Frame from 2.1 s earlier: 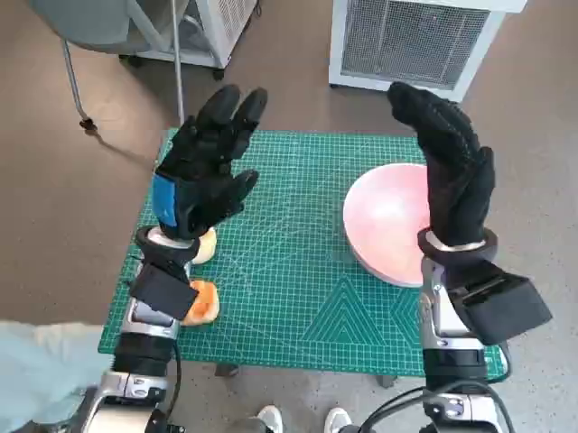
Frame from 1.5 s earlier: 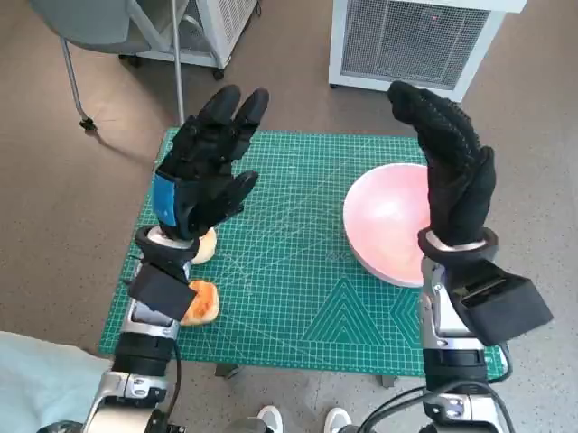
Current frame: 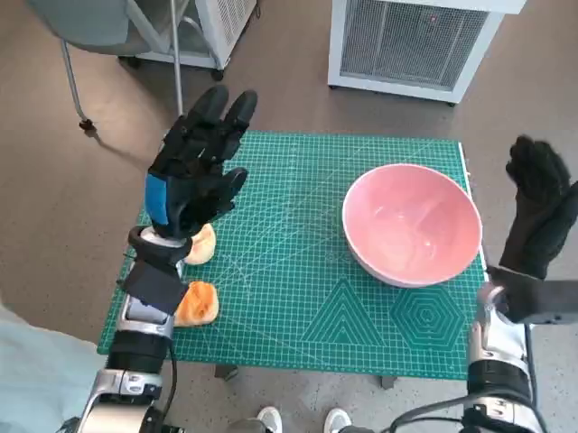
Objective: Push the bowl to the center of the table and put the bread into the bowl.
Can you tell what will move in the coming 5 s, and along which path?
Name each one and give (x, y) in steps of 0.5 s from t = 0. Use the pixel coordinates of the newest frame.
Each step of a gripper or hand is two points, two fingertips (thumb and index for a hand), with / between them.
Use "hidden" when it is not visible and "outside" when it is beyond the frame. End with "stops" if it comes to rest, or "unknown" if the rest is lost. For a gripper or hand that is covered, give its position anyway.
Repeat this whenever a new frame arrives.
pink bowl: (412, 225) (412, 225) (376, 213) (359, 207) (355, 205) stops
left gripper: (244, 170)/(252, 93) (248, 167)/(258, 86) (249, 164)/(258, 82) (242, 167)/(250, 84) (232, 169)/(238, 86) (228, 169)/(233, 87) (226, 172)/(230, 88) (206, 189)/(211, 102) (185, 200)/(189, 114) (179, 235)/(191, 160) (176, 278)/(199, 214)
right gloved robot hand: (576, 184)/(524, 139) (545, 186)/(494, 158) (494, 169)/(444, 153) (457, 147)/(408, 138) (435, 143)/(387, 137) (422, 143)/(374, 139) (444, 135)/(385, 115) (486, 147)/(413, 98) (543, 128)/(467, 80) (564, 158)/(475, 93) (574, 203)/(471, 113)

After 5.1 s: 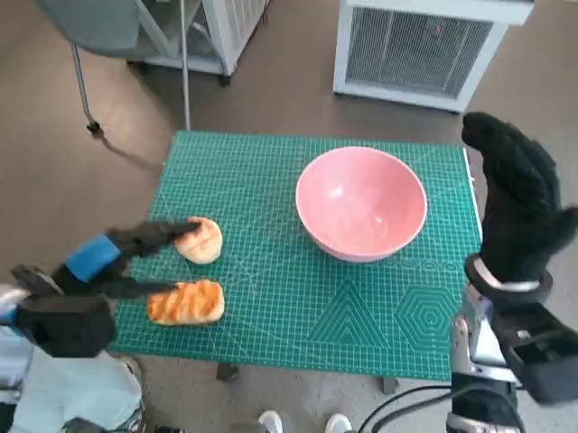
rectangular bread: (180, 303) (184, 295) (187, 286) (184, 286) (176, 318) (193, 373) (235, 412) (238, 382) (242, 352) (244, 363) (245, 368)
round bread bun: (198, 240) (199, 235) (201, 230) (199, 227) (197, 226) (201, 224) (201, 226) (198, 227) stops
left gripper: (175, 287)/(201, 225) (184, 292)/(206, 232) (193, 298)/(212, 239) (196, 304)/(215, 253) (191, 312)/(212, 278) (211, 283)/(229, 260) (266, 198)/(276, 180) (311, 195)/(328, 179) (356, 192)/(380, 178) (340, 196)/(361, 182) (312, 199)/(326, 186)
right gloved robot hand: (576, 212)/(470, 117) (576, 213)/(468, 117) (576, 215)/(467, 117) (576, 217)/(467, 117) (576, 214)/(466, 116) (570, 205)/(461, 112) (560, 199)/(453, 111) (566, 210)/(457, 117) (572, 221)/(461, 124) (563, 222)/(455, 126) (556, 220)/(449, 127)

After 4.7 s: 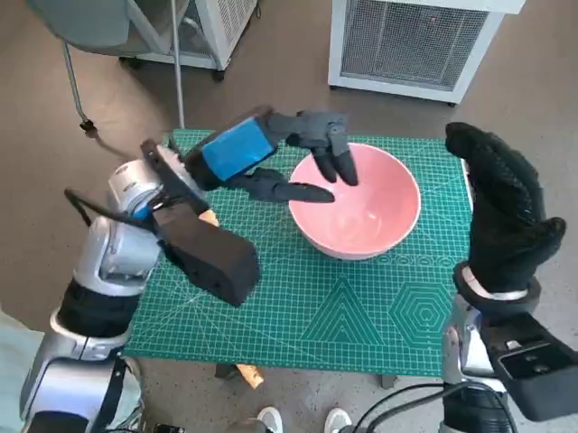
rectangular bread: (245, 368) (245, 368) (245, 368) (245, 368) (245, 368) (245, 375) (160, 399) hidden (134, 307) (178, 297) (210, 290)
left gripper: (333, 198)/(353, 184) (297, 199)/(308, 186) (261, 201)/(263, 189) (229, 223)/(231, 205) (215, 246)/(227, 184) (211, 260)/(225, 173) (208, 265)/(223, 170) (206, 266)/(221, 171) (195, 265)/(211, 169) (179, 279)/(205, 179) (168, 296)/(203, 193)
right gloved robot hand: (559, 223)/(452, 127) (553, 219)/(446, 126) (548, 215)/(440, 126) (549, 211)/(440, 122) (549, 207)/(439, 120) (547, 204)/(436, 119) (546, 201)/(433, 119) (542, 200)/(430, 119) (538, 197)/(425, 117) (531, 193)/(418, 114) (526, 191)/(413, 112)
human hand: outside outside outside (96, 400)/(110, 379) (211, 377)/(220, 366) (243, 381)/(253, 368) (156, 406)/(182, 390) outside (114, 324)/(144, 285) (162, 319)/(182, 277) (167, 302)/(182, 270)

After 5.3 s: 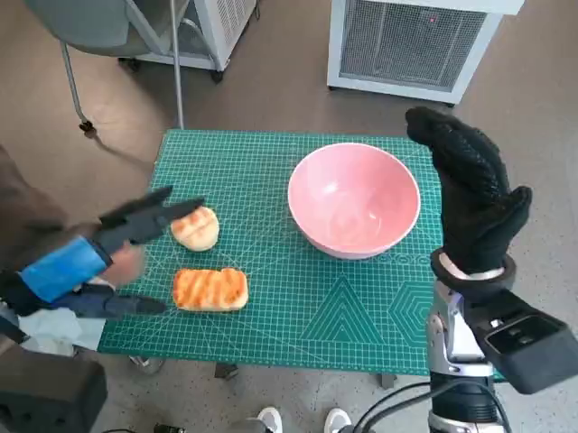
rectangular bread: (210, 290) (210, 290) (210, 290) (210, 290) (210, 290) (210, 290) (213, 289) (232, 262) (251, 235) (292, 198) (353, 159)
left gripper: (166, 307)/(203, 200) (179, 315)/(215, 215) (191, 324)/(227, 230) (204, 332)/(238, 244) (216, 329)/(245, 252) (219, 323)/(247, 260) (221, 310)/(252, 264) (239, 288)/(272, 238) (256, 265)/(293, 212) (295, 232)/(338, 178) (353, 193)/(403, 144)
right gloved robot hand: (525, 191)/(412, 112) (526, 192)/(412, 112) (527, 192)/(413, 112) (527, 193)/(414, 113) (532, 194)/(418, 112) (532, 197)/(419, 114) (530, 199)/(418, 116) (531, 200)/(418, 117) (531, 200)/(418, 117) (535, 203)/(421, 120) (544, 210)/(429, 125)

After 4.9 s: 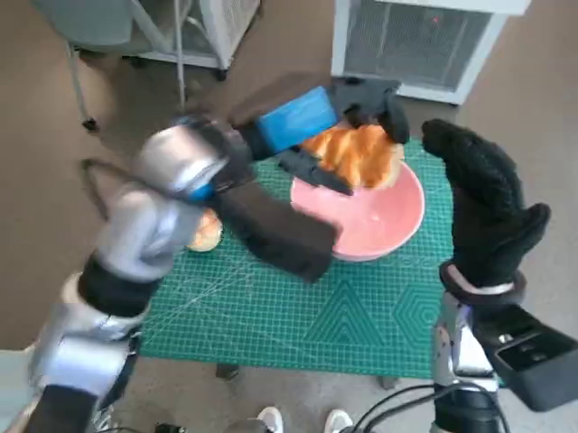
rectangular bread: (351, 156) (359, 169) (349, 193) (354, 215) (362, 216) (367, 217) (363, 213) (360, 212) (357, 211) stops
round bread bun: (195, 227) hidden hidden (195, 227) (195, 227) (195, 227) (195, 227) (195, 227) (195, 227) (195, 227) (205, 235)
left gripper: (351, 192)/(403, 142) (361, 196)/(403, 154) (354, 198)/(392, 162) (321, 188)/(363, 110) (241, 176)/(271, 76) (180, 195)/(201, 102) (173, 221)/(191, 143) (187, 240)/(202, 175) (197, 244)/(210, 190) (198, 249)/(213, 198) (199, 252)/(228, 216)
right gloved robot hand: (544, 208)/(428, 124) (544, 216)/(433, 129) (548, 217)/(441, 128) (543, 215)/(437, 127) (538, 212)/(431, 126) (537, 208)/(426, 125) (537, 205)/(423, 124) (536, 202)/(421, 124) (546, 204)/(428, 123) stops

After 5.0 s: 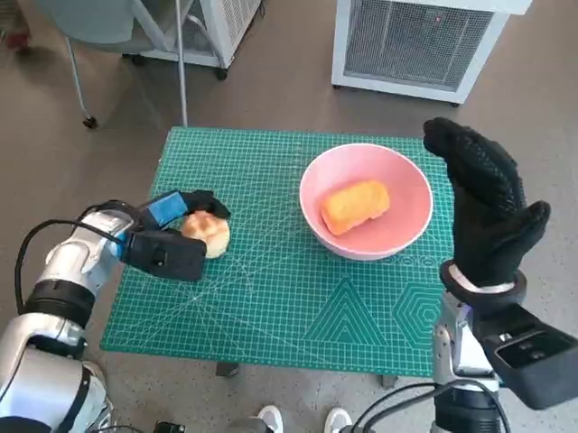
round bread bun: (205, 235) (248, 183) (291, 131) (331, 132) (369, 169) (371, 196) (367, 222) (377, 228) stops
left gripper: (199, 252)/(228, 216) (241, 205)/(269, 163) (283, 158)/(310, 111) (325, 159)/(353, 115) (366, 190)/(398, 158) (370, 187)/(402, 158) (340, 157)/(364, 106) (275, 70)/(251, 33) (236, 26)/(181, 8) (226, 32)/(169, 16) (219, 37)/(170, 25)
right gloved robot hand: (544, 206)/(429, 123) (542, 206)/(428, 123) (540, 206)/(427, 123) (541, 211)/(429, 127) (545, 219)/(434, 132) (548, 222)/(439, 133) (566, 196)/(458, 106) (576, 156)/(478, 58) (576, 115)/(477, 24) (575, 83)/(467, 7) (570, 87)/(462, 10)

